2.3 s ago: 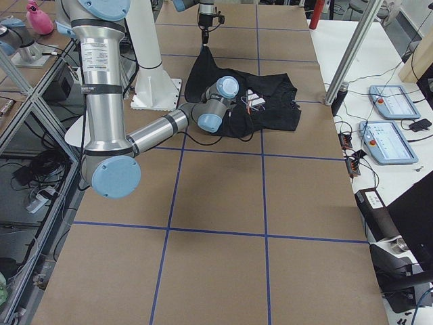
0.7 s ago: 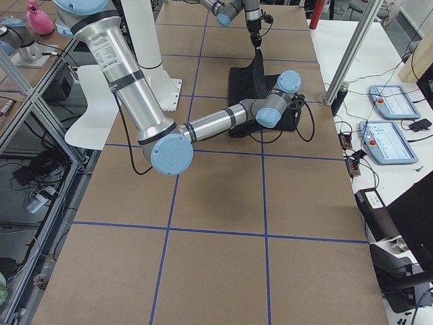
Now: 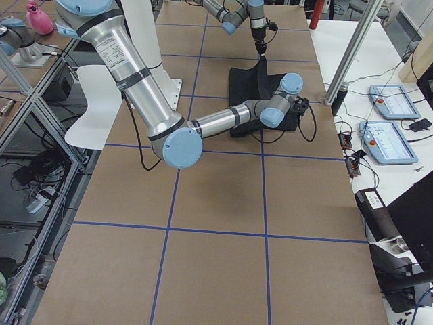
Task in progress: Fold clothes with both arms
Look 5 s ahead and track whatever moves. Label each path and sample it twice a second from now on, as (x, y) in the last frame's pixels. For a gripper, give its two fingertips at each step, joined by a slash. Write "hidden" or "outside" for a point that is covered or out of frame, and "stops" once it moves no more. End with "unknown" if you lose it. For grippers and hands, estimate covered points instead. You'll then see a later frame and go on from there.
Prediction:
robot's left gripper: (263, 60)/(263, 60) (269, 60)/(269, 60) (274, 60)/(274, 60) (277, 59)/(277, 59) (278, 59)/(278, 59) (279, 58)/(279, 58) (280, 58)/(280, 58) (278, 57)/(281, 59) (277, 52)/(283, 56) (276, 49)/(281, 52) (274, 46)/(279, 48)
robot's right gripper: (278, 118)/(277, 118) (281, 122)/(281, 123) (287, 117)/(286, 117) (289, 113)/(289, 114) (291, 121)/(290, 121) (292, 125)/(292, 125) (294, 117)/(294, 117) (294, 114)/(293, 116) (294, 109)/(289, 121) (281, 108)/(275, 123) (256, 119)/(251, 133)

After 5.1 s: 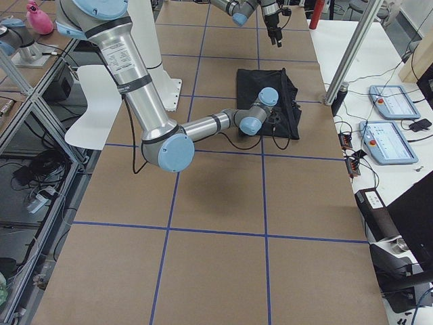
black t-shirt: (268, 104) (268, 104) (268, 104) (268, 104) (264, 103) (253, 102) (242, 101) (232, 100) (227, 100) stops
robot's left gripper: (274, 45)/(279, 48) (273, 44)/(278, 46) (273, 44)/(278, 46) (273, 44)/(278, 46) (273, 44)/(278, 46) (273, 44)/(278, 46) (272, 44)/(278, 46) (272, 43)/(277, 45) (271, 44)/(276, 46) (264, 50)/(269, 53) (254, 58)/(258, 63)
robot's right gripper: (253, 120)/(248, 134) (250, 122)/(244, 136) (247, 122)/(242, 136) (246, 127)/(243, 134) (243, 129)/(243, 129) (228, 116)/(228, 117) (202, 100)/(202, 101) (184, 90)/(183, 91) (187, 85)/(185, 91) (216, 78)/(211, 93) (238, 76)/(233, 92)

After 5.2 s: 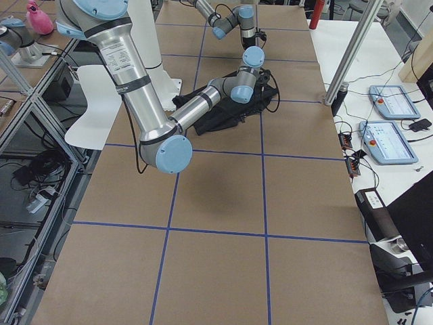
black t-shirt: (226, 101) (226, 101) (226, 101) (226, 101) (226, 100) (227, 100) (233, 97) (238, 97) (243, 98) stops
robot's left gripper: (250, 62)/(254, 67) (247, 64)/(251, 69) (244, 68)/(247, 73) (243, 70)/(245, 74) (244, 71)/(245, 73) (248, 70)/(248, 70) (260, 69)/(260, 69) (273, 75)/(273, 75) (283, 78)/(283, 78) (286, 75)/(288, 77) (285, 61)/(290, 66)
robot's right gripper: (243, 76)/(238, 92) (245, 76)/(240, 92) (245, 76)/(240, 92) (246, 76)/(240, 92) (246, 76)/(240, 92) (245, 76)/(239, 92) (245, 77)/(239, 93) (244, 77)/(238, 93) (244, 78)/(239, 94) (245, 80)/(239, 96) (245, 86)/(241, 101)

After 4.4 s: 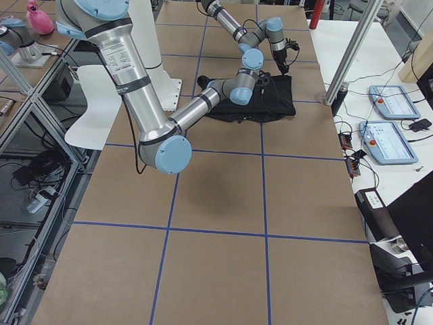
robot's left gripper: (285, 76)/(286, 78) (286, 63)/(291, 68) (279, 55)/(283, 59) (275, 51)/(278, 55) stops
robot's right gripper: (244, 79)/(239, 95) (245, 84)/(241, 99) (240, 93)/(238, 107) (236, 94)/(236, 104) (235, 102)/(236, 111) (235, 106)/(237, 115) (239, 110)/(242, 119) (242, 118)/(245, 126) (241, 120)/(244, 129) (229, 105)/(231, 116) (209, 96)/(210, 106)

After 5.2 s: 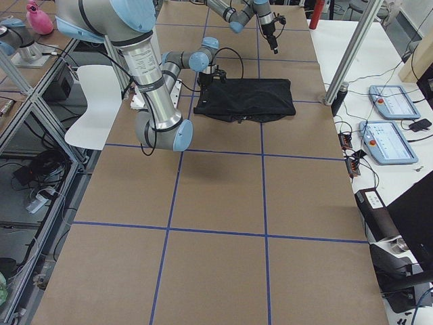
robot's right gripper: (202, 96)/(203, 105) (201, 103)/(202, 109) (199, 103)/(200, 106) (201, 107)/(202, 110) (200, 108)/(201, 110) (201, 110)/(201, 110) (204, 109)/(204, 109) (197, 116)/(197, 116) (193, 119)/(193, 120) (202, 112)/(202, 118) (217, 107)/(219, 115)

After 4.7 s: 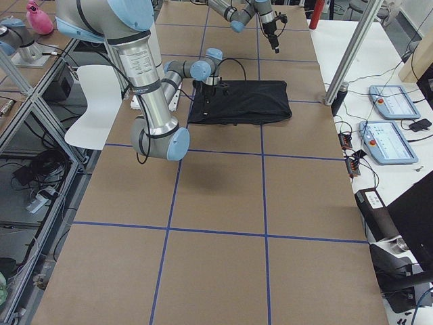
robot's left gripper: (274, 50)/(277, 53) (274, 50)/(277, 53) (274, 50)/(277, 53) (274, 50)/(277, 53) (274, 50)/(277, 53) (275, 50)/(278, 53) (275, 50)/(278, 53) (275, 49)/(278, 52) (276, 44)/(279, 47) (277, 41)/(279, 43) (277, 41)/(279, 43)
robot's right gripper: (208, 108)/(209, 116) (221, 108)/(224, 117) (224, 111)/(227, 120) (223, 114)/(227, 122) (225, 117)/(229, 125) (228, 122)/(233, 131) (229, 126)/(234, 136) (237, 111)/(241, 121) (244, 110)/(249, 119) stops

